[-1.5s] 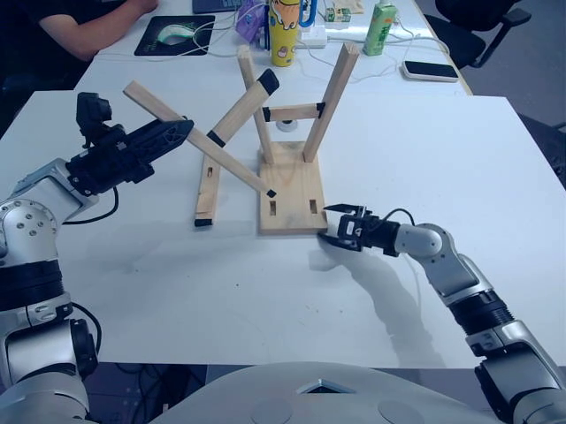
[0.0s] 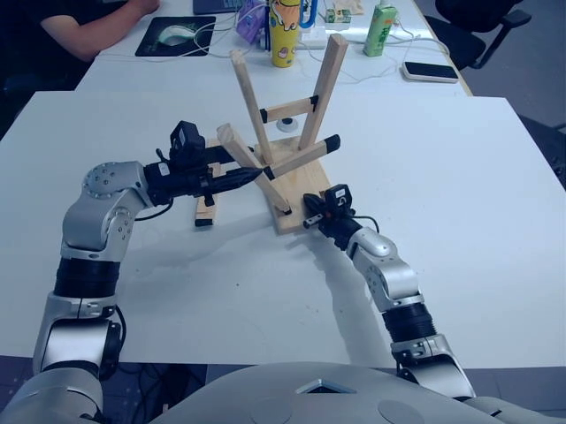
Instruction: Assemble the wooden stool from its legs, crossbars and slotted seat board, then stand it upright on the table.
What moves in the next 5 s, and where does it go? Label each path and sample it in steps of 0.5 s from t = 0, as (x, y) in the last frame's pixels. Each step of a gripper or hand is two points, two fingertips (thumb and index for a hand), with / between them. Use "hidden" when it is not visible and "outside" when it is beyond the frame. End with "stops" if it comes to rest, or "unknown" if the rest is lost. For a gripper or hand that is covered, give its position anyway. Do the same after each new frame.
wooden stool leg: (254, 169) (261, 171) (267, 173) (274, 174) (279, 170) (284, 166) (287, 163) (287, 164) (285, 164) (284, 164) (278, 164)
black-tipped wooden crossbar: (302, 157) (309, 162) (315, 167) (320, 170) (324, 167) (327, 163) (329, 162) (330, 163) (327, 163) (326, 164) (321, 167)
wooden stool leg: (252, 107) (256, 109) (261, 111) (265, 112) (264, 110) (264, 108) (263, 106) (262, 105) (259, 104) (261, 104) (265, 101)
wooden stool leg: (323, 93) (326, 97) (329, 101) (332, 103) (331, 101) (330, 99) (330, 96) (329, 94) (326, 93) (327, 93) (334, 95)
black-tipped wooden crossbar: (289, 110) (293, 112) (296, 114) (299, 114) (298, 112) (298, 110) (299, 107) (298, 105) (295, 105) (296, 105) (301, 105)
left gripper: (263, 171)/(254, 149) (269, 174)/(260, 153) (276, 177)/(267, 156) (283, 179)/(274, 158) (290, 175)/(280, 153) (296, 170)/(286, 149) (277, 199)/(265, 180) (240, 104)/(220, 91) (290, 57)/(275, 50) (270, 31)/(261, 29) (223, 58)/(212, 58)
hand on the left: (152, 0)/(159, 3) (157, 0)/(164, 3) (162, 0)/(169, 4) (164, 0)/(172, 5) (164, 1)/(172, 5) (164, 2)/(172, 6) (163, 1)/(171, 4) (162, 0)/(170, 2) (157, 0)/(165, 2) stops

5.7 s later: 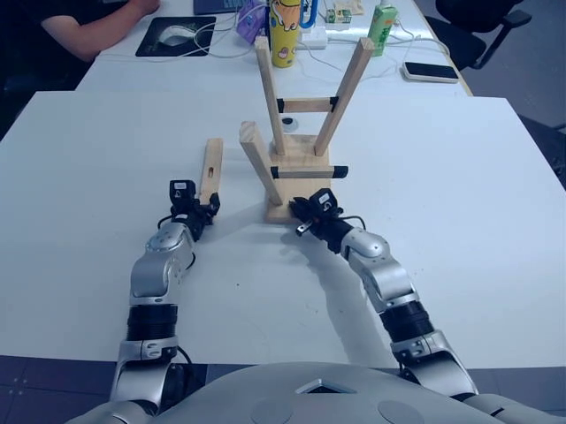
wooden stool leg: (262, 163) (262, 163) (262, 163) (262, 163) (262, 163) (262, 163) (262, 163) (262, 163) (262, 163) (255, 160) (239, 154)
black-tipped wooden crossbar: (309, 172) (309, 172) (309, 172) (309, 172) (309, 172) (309, 172) (309, 172) (309, 172) (309, 172) (303, 171) (287, 170)
wooden stool leg: (210, 178) (209, 179) (172, 163) (284, 83) (368, 84) (390, 131) (387, 159) (395, 173) (425, 172) (414, 161) (384, 152)
left gripper: (215, 193)/(199, 193) (216, 200)/(196, 196) (182, 185)/(164, 184) (285, 128)/(254, 107) (330, 151)/(301, 122) (329, 201)/(308, 173) (328, 215)/(311, 187) (325, 219)/(312, 190) (309, 234)/(295, 200) (297, 236)/(285, 202) (282, 232)/(269, 201)
right gripper: (289, 203)/(294, 197) (286, 217)/(298, 207) (264, 214)/(275, 201) (333, 144)/(338, 134) (399, 121)/(390, 112) (430, 122)/(406, 113) (428, 129)/(403, 120) (426, 143)/(410, 134) (442, 152)/(438, 143) (430, 143)/(427, 132) (395, 139)/(397, 125)

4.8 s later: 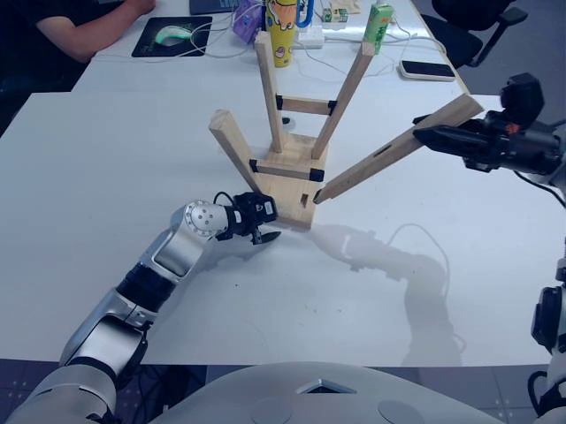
slotted wooden seat board: (290, 179) (292, 179) (293, 179) (290, 180) (287, 180) (278, 179) (269, 178) (266, 175) (264, 173) (261, 171) (253, 167)
wooden stool leg: (238, 155) (240, 154) (241, 154) (237, 154) (233, 155) (224, 154) (214, 153) (211, 150) (208, 147) (205, 145) (194, 140)
black-tipped wooden crossbar: (287, 170) (289, 170) (289, 170) (287, 170) (282, 170) (271, 168) (259, 165) (256, 163) (253, 160) (250, 157) (239, 152)
wooden stool leg: (398, 148) (368, 156) (356, 159) (344, 161) (337, 166) (322, 165) (307, 163) (304, 161) (302, 158) (296, 154) (283, 149)
wooden stool leg: (271, 92) (273, 92) (274, 92) (273, 92) (269, 94) (259, 95) (248, 96) (245, 95) (242, 94) (238, 93) (230, 90)
wooden stool leg: (343, 101) (346, 101) (347, 102) (344, 102) (340, 103) (328, 104) (315, 104) (311, 102) (307, 101) (303, 99) (294, 96)
black-tipped wooden crossbar: (306, 105) (309, 106) (310, 106) (308, 106) (304, 107) (293, 107) (281, 108) (277, 106) (274, 104) (270, 103) (262, 99)
left gripper: (281, 232)/(268, 201) (283, 232)/(269, 201) (285, 231)/(271, 201) (284, 231)/(270, 200) (282, 230)/(268, 200) (282, 231)/(268, 201) (282, 233)/(267, 203) (275, 221)/(255, 196) (268, 207)/(245, 189) (261, 192)/(250, 186) (256, 190)/(249, 186)
right gripper: (413, 132)/(413, 120) (375, 146)/(378, 131) (358, 156)/(361, 135) (339, 162)/(343, 139) (330, 168)/(335, 145) (314, 168)/(319, 145) (297, 167)/(303, 143) (295, 164)/(300, 141) (293, 161)/(298, 139) (286, 157)/(291, 134) (272, 151)/(275, 128)

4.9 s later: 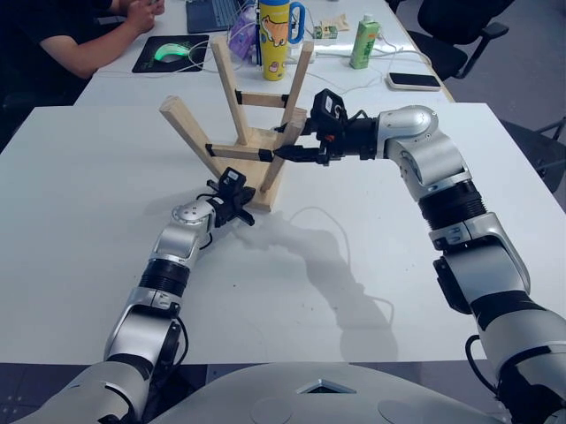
slotted wooden seat board: (254, 168) (248, 162) (252, 159) (257, 167) (263, 178) (264, 185) (259, 188) (256, 189) (252, 189) (249, 188) (245, 187)
wooden stool leg: (195, 141) (189, 135) (194, 131) (200, 141) (205, 155) (205, 164) (203, 170) (201, 173) (196, 174) (192, 174) (182, 166)
black-tipped wooden crossbar: (240, 153) (233, 145) (238, 144) (246, 155) (254, 169) (256, 178) (253, 180) (251, 181) (247, 181) (242, 179) (232, 177)
wooden stool leg: (284, 150) (276, 144) (283, 142) (295, 153) (306, 165) (309, 169) (305, 169) (303, 169) (297, 171) (285, 168) (274, 167)
wooden stool leg: (231, 91) (226, 85) (230, 80) (235, 86) (238, 95) (237, 103) (228, 108) (222, 111) (215, 111) (209, 112) (209, 109)
wooden stool leg: (294, 96) (288, 91) (294, 88) (302, 93) (308, 101) (307, 107) (297, 110) (291, 110) (284, 110) (279, 109) (278, 109)
black-tipped wooden crossbar: (263, 100) (257, 94) (262, 90) (268, 97) (274, 106) (272, 113) (262, 117) (257, 118) (250, 118) (245, 117) (244, 117)
left gripper: (256, 190)/(249, 186) (256, 188)/(249, 185) (251, 177)/(246, 175) (252, 185)/(247, 183) (254, 198)/(249, 196) (255, 206)/(250, 205) (254, 209)/(248, 207) (253, 210)/(248, 208) (254, 206)/(248, 205) (252, 205)/(246, 203) (246, 203)/(241, 201)
right gripper: (273, 152)/(276, 129) (264, 144)/(269, 122) (273, 144)/(279, 122) (284, 157)/(290, 134) (296, 172)/(301, 148) (302, 174)/(304, 151) (299, 175)/(299, 153) (297, 175)/(295, 153) (291, 177)/(289, 155) (276, 175)/(274, 153) (260, 171)/(263, 149)

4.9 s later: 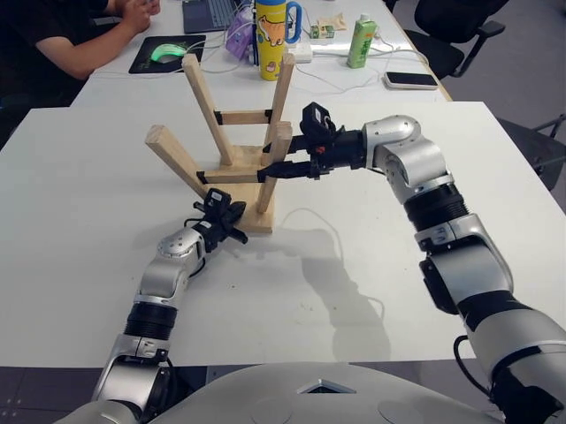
slotted wooden seat board: (245, 187) (245, 187) (249, 186) (252, 184) (255, 182) (260, 179) (261, 178) stops
wooden stool leg: (182, 167) (182, 164) (187, 161) (189, 158) (192, 155) (199, 155) (201, 155) (201, 155) (201, 155) (201, 155) (207, 155)
black-tipped wooden crossbar: (232, 177) (232, 176) (236, 176) (239, 174) (243, 172) (247, 168) (249, 167) (249, 167) (249, 167) (249, 167) (255, 166)
wooden stool leg: (274, 167) (274, 169) (278, 170) (282, 167) (286, 164) (291, 161) (293, 161) (294, 162) (293, 163) (293, 163) (299, 161)
wooden stool leg: (208, 110) (213, 109) (222, 106) (226, 102) (230, 98) (229, 95) (230, 93) stops
wooden stool leg: (277, 109) (283, 110) (292, 110) (294, 106) (296, 102) (298, 98) (302, 96) stops
black-tipped wooden crossbar: (243, 117) (248, 117) (257, 116) (260, 112) (262, 109) (263, 105) (265, 104) stops
left gripper: (246, 203)/(241, 201) (248, 201)/(242, 200) (251, 201)/(246, 199) (254, 197)/(249, 196) (257, 194)/(251, 192) (261, 192)/(256, 190) (263, 191)/(258, 189) (263, 192)/(258, 190) (259, 200)/(254, 198) (237, 209)/(233, 207) (209, 198)/(204, 195)
right gripper: (260, 171)/(263, 149) (258, 171)/(263, 148) (264, 188)/(273, 166) (240, 146)/(246, 132) (215, 105)/(219, 99) (329, 19)/(334, 18) (251, 70)/(255, 67) (247, 48)/(251, 44) (312, 102)/(316, 99) (276, 228)/(279, 224) (300, 210)/(304, 207)
hand on the left: (141, 1)/(150, 8) (145, 0)/(156, 7) (156, 0)/(164, 4) (158, 0)/(166, 4) (160, 0)/(168, 4) (155, 0)/(162, 3) stops

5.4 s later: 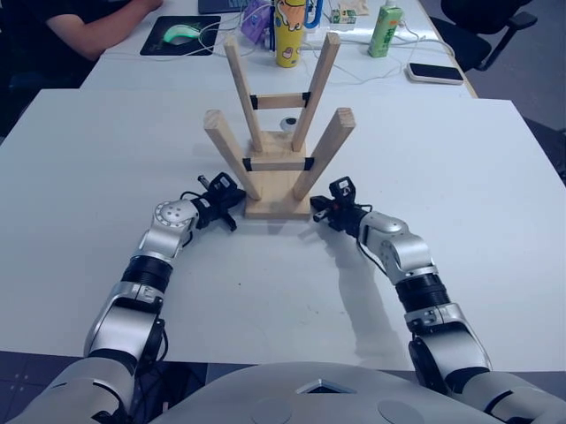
slotted wooden seat board: (278, 173) (284, 174) (284, 174) (283, 173) (282, 172) (274, 179) (297, 198) (296, 201) (294, 203) (293, 206) (293, 209)
wooden stool leg: (233, 155) (239, 153) (239, 153) (238, 150) (238, 149) (215, 146) (261, 187) (256, 188) (246, 188) (240, 189) (238, 192)
black-tipped wooden crossbar: (279, 164) (285, 163) (285, 163) (284, 162) (283, 161) (257, 165) (252, 155) (249, 155) (249, 157) (248, 160) (248, 163)
wooden stool leg: (325, 155) (331, 155) (331, 155) (328, 153) (329, 152) (299, 165) (380, 164) (373, 169) (368, 180) (366, 188) (366, 193)
wooden stool leg: (244, 95) (254, 92) (254, 92) (253, 91) (253, 90) (259, 90) (239, 124) (237, 125) (242, 128) (244, 131) (244, 133)
wooden stool leg: (316, 93) (326, 92) (326, 92) (326, 91) (325, 91) (329, 104) (337, 115) (335, 117) (340, 124) (342, 129) (344, 132)
black-tipped wooden crossbar: (280, 101) (290, 100) (290, 100) (289, 99) (289, 98) (293, 105) (348, 148) (346, 150) (345, 158) (345, 163) (345, 166)
left gripper: (246, 193)/(242, 190) (249, 185)/(245, 183) (175, 101)/(171, 100) (197, 114)/(192, 114) (221, 166)/(217, 165) (243, 211)/(239, 208) (241, 208)/(237, 204) (224, 226)/(220, 223) (233, 220)/(229, 218) (230, 221)/(226, 219) (231, 226)/(226, 223)
right gripper: (310, 200)/(313, 196) (315, 200)/(318, 196) (411, 107)/(416, 107) (361, 138)/(365, 137) (336, 149)/(340, 146) (293, 166)/(296, 160) (268, 191)/(271, 185) (341, 219)/(344, 216) (349, 218)/(352, 214) (353, 220)/(356, 217) (353, 226)/(356, 223)

